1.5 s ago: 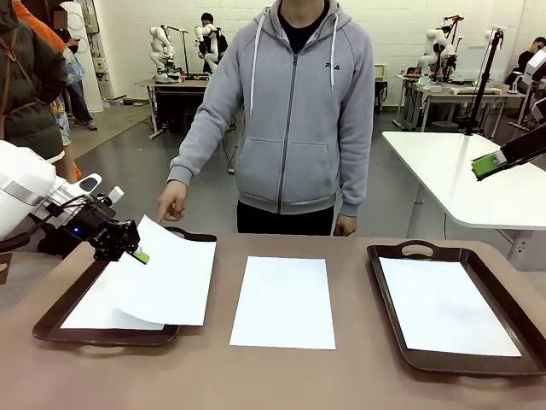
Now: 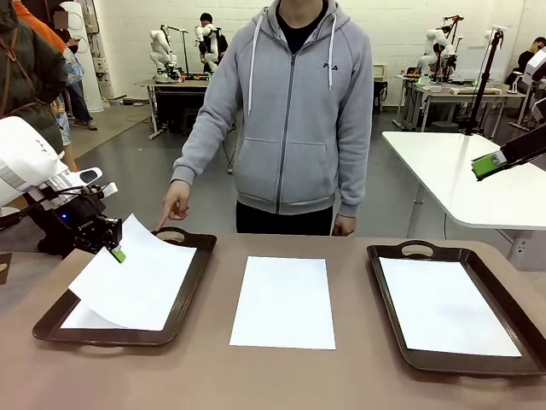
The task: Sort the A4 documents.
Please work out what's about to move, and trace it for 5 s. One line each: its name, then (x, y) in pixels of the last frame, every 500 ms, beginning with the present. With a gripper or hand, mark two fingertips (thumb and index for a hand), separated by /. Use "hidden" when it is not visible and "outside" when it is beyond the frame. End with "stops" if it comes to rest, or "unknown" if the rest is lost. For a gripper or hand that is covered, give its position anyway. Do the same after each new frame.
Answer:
hand on the left: (182, 214)/(157, 230) (183, 214)/(158, 230) (183, 214)/(159, 231) (183, 211)/(159, 227) (202, 214)/(185, 223) (234, 220)/(229, 220) (238, 226)/(233, 231) (235, 226)/(230, 231) stops
robot's left gripper: (121, 262)/(121, 262) (125, 266)/(115, 270) (126, 260)/(103, 269) (124, 250)/(95, 261) (124, 249)/(94, 260) (124, 249)/(94, 260) (124, 249)/(94, 260) (170, 220)/(141, 227) (173, 174)/(146, 168) (176, 165)/(155, 158) (157, 164)/(140, 161)

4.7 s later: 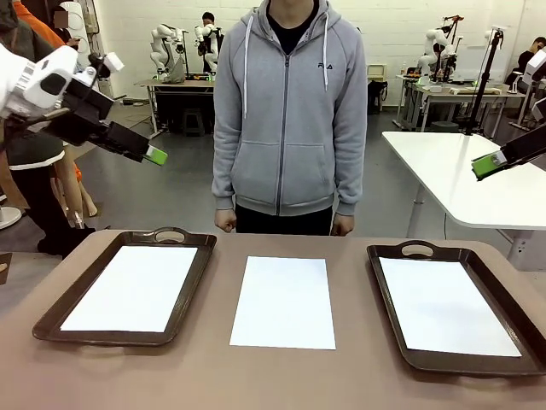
white A4 sheet: (284, 302) (284, 302) (284, 302) (283, 302) (282, 301) (281, 297) (289, 256) (295, 222) (294, 224) (285, 220) (286, 216)
hand on the left: (233, 226)/(228, 231) (233, 226)/(227, 231) (232, 226)/(227, 231) (239, 235)/(232, 241) (248, 247)/(238, 253) (254, 255)/(243, 257) (257, 225)/(253, 228) (261, 205)/(255, 208) (263, 204)/(255, 208) (256, 201)/(249, 205) (252, 202)/(246, 205)
hand on the right: (333, 231)/(339, 235) (333, 231)/(339, 235) (333, 231)/(339, 235) (329, 239)/(335, 245) (325, 248)/(330, 257) (317, 251)/(321, 263) (320, 231)/(322, 243) (320, 206)/(328, 210) (322, 205)/(330, 209) (315, 200)/(324, 204) (311, 199)/(320, 202)

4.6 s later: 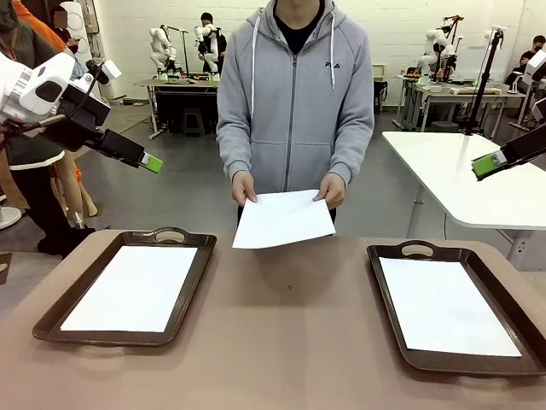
white A4 sheet: (283, 219) (286, 216) (288, 214) (293, 210) (292, 210) (286, 210) (282, 211) (277, 212) (272, 213) (267, 210) (267, 205)
hand on the left: (255, 201)/(248, 204) (252, 202)/(245, 205) (254, 200)/(247, 203) (258, 197)/(251, 200) (256, 197)/(249, 200) (251, 197)/(245, 200) (250, 197)/(243, 200) (249, 198)/(242, 200) (248, 198)/(240, 200) (243, 195)/(235, 196) (241, 191)/(233, 193)
hand on the right: (314, 199)/(322, 203) (311, 199)/(320, 202) (312, 197)/(321, 201) (318, 196)/(326, 200) (317, 195)/(326, 200) (322, 198)/(332, 203) (368, 215)/(387, 225) (414, 232)/(441, 246) (434, 238)/(465, 254) (428, 233)/(459, 248) (420, 229)/(450, 242)

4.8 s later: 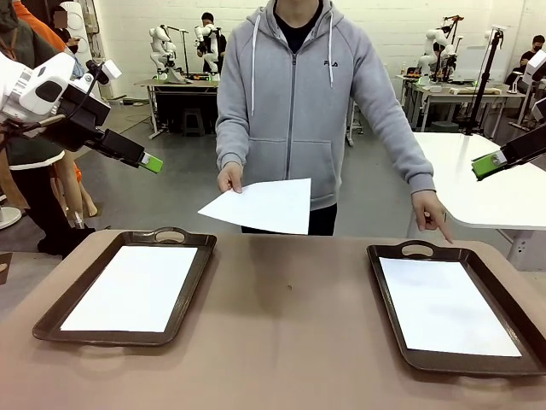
white A4 sheet: (264, 206) (271, 204) (274, 202) (274, 201) (274, 201) (275, 202) (274, 202) (274, 201) (275, 200) (274, 201) (276, 208)
robot's right gripper: (476, 176)/(474, 171) (458, 189)/(455, 179) (388, 208)/(385, 187) (345, 203)/(347, 174) (322, 218)/(319, 187) (305, 212)/(305, 179) (296, 211)/(296, 184) (294, 205)/(294, 190) (294, 199)/(294, 197) stops

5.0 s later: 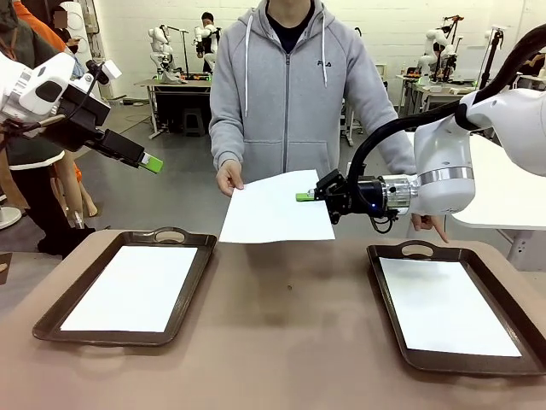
white A4 sheet: (276, 208) (276, 209) (294, 219) (342, 245) (390, 271) (421, 294) (438, 299) (445, 307) (446, 302) stops
hand on the left: (241, 188)/(235, 195) (242, 189)/(235, 198) (241, 225)/(236, 231) (237, 226)/(232, 231) (232, 227)/(227, 231) stops
robot's right gripper: (298, 199)/(298, 198) (297, 198)/(297, 198) (297, 198)/(297, 198) (334, 202)/(334, 201) (400, 238)/(400, 238) (425, 280)/(425, 280) (447, 282)/(447, 282) (458, 296)/(458, 296) (459, 286)/(459, 286) (457, 285)/(453, 282) (467, 289)/(453, 281)

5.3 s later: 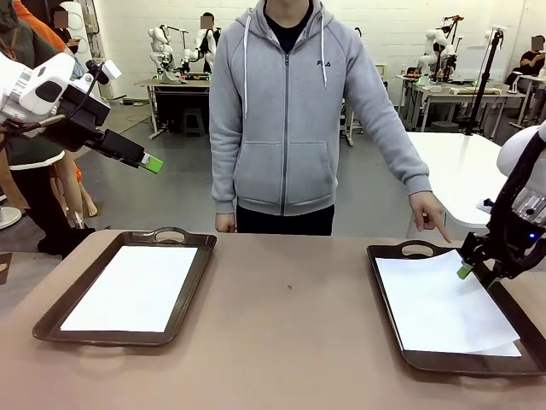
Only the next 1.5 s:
robot's right gripper: (483, 286)/(460, 276) (497, 285)/(464, 270) stops

